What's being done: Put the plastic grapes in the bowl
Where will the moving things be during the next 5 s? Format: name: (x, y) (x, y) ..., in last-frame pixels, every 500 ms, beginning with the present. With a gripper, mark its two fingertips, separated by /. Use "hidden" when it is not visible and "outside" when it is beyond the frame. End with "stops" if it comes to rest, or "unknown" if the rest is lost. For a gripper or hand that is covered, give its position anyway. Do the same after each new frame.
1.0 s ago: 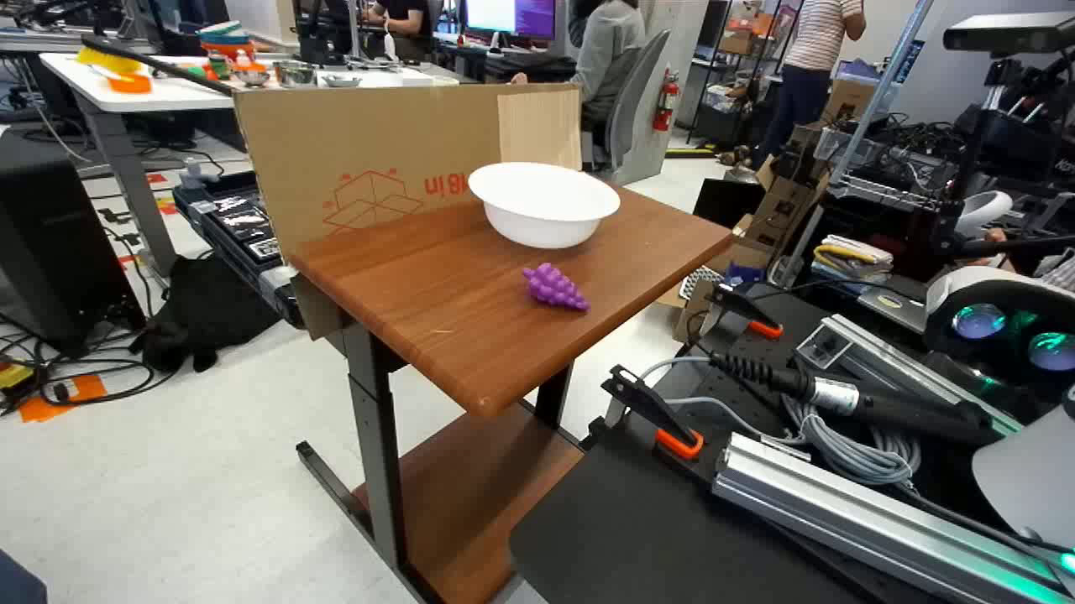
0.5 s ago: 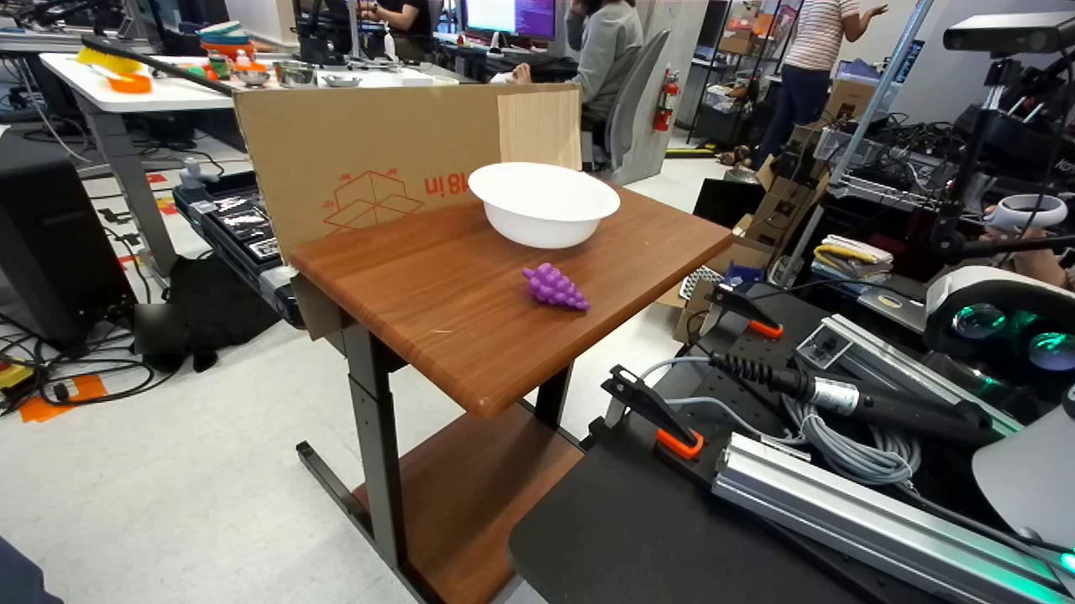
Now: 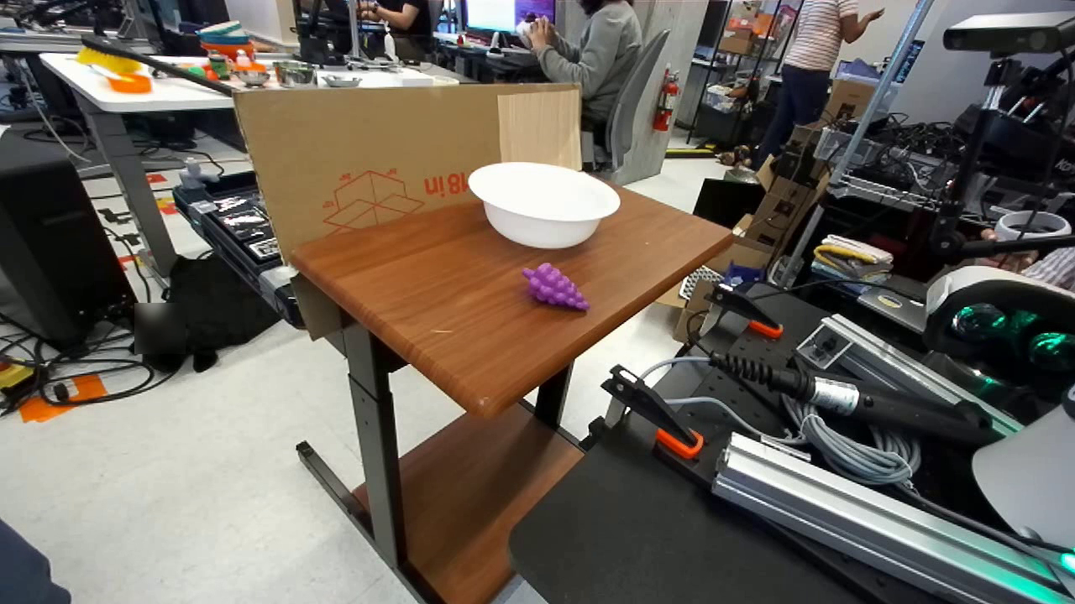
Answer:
purple plastic grapes: (554, 287) (554, 287) (554, 287) (554, 287) (554, 287) (554, 287) (554, 287) (554, 287) (554, 287) (550, 274) (595, 192)
gripper: outside outside (681, 5)/(633, 22) (647, 110)/(598, 124) (647, 174)/(600, 192) (617, 169)/(566, 190) (602, 214)/(547, 240) (591, 251)/(536, 278) (569, 274)/(521, 300) (556, 277)/(529, 290) (599, 191)/(568, 196)

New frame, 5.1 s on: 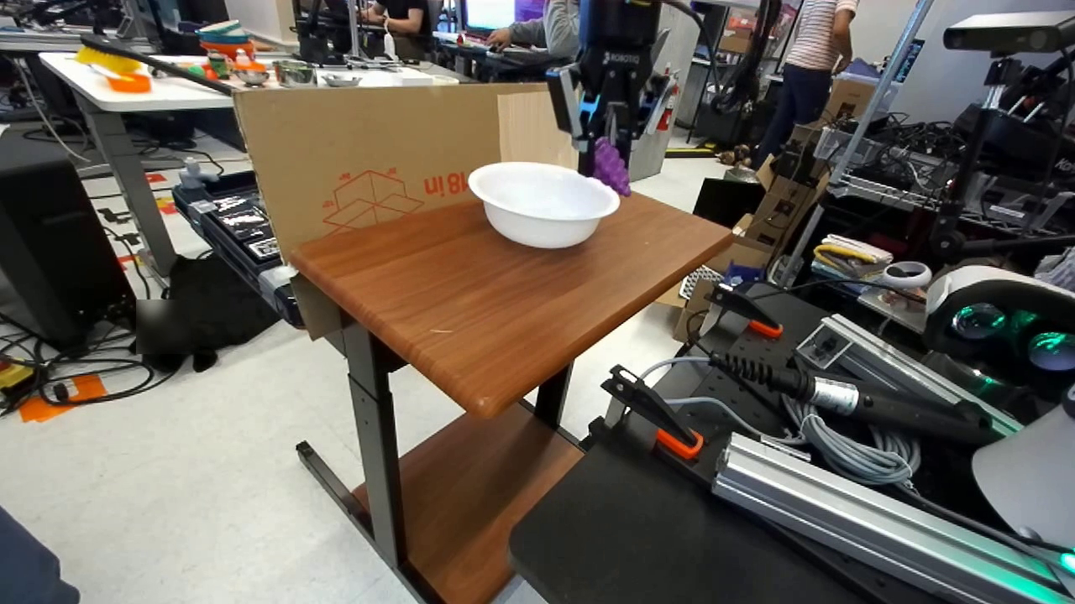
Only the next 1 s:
purple plastic grapes: (610, 166) (583, 162) (556, 158)
gripper: (620, 172)/(590, 174) (629, 156)/(600, 153) (571, 165)/(543, 160)

